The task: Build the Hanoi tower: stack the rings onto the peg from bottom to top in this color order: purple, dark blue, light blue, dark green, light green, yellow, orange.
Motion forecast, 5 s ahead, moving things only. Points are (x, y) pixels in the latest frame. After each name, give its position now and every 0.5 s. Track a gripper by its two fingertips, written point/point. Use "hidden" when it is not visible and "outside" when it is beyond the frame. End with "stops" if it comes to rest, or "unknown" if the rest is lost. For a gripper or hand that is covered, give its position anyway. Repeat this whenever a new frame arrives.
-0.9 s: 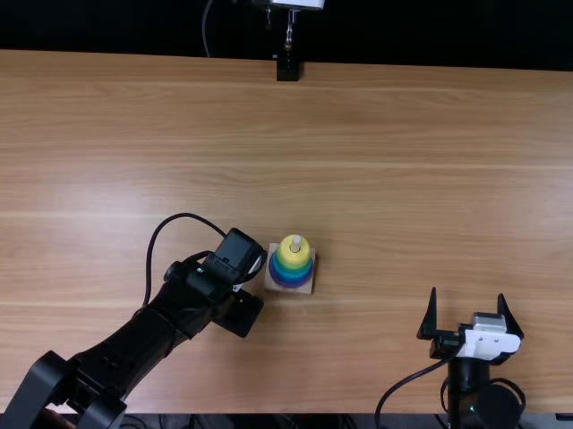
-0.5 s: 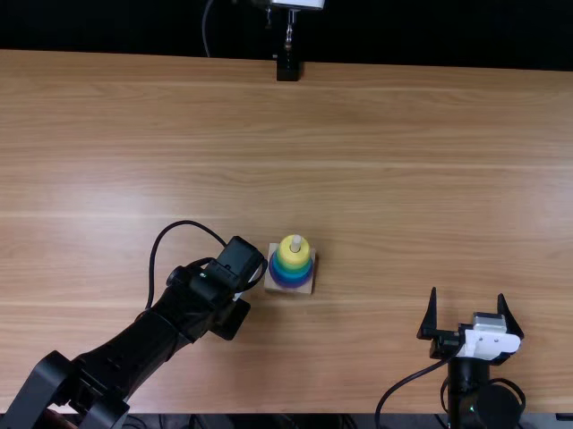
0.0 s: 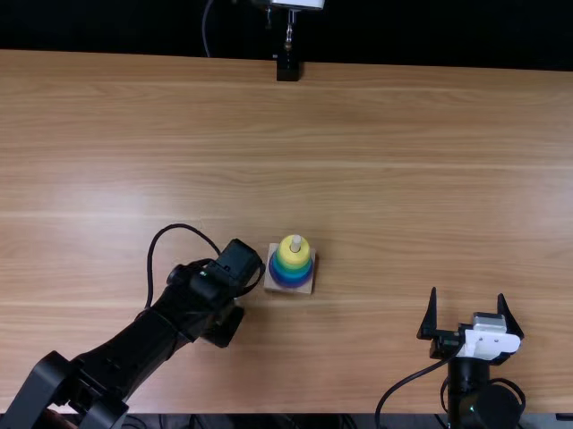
robot's left gripper: (197, 316)/(220, 328) (202, 287)/(228, 297) (235, 249)/(263, 259) (272, 228)/(301, 238) (281, 231)/(310, 241) (283, 234)/(310, 244) (280, 234)/(314, 246) (255, 211)/(307, 224) (129, 199)/(193, 192) (90, 240)/(150, 241) (99, 280)/(155, 285)

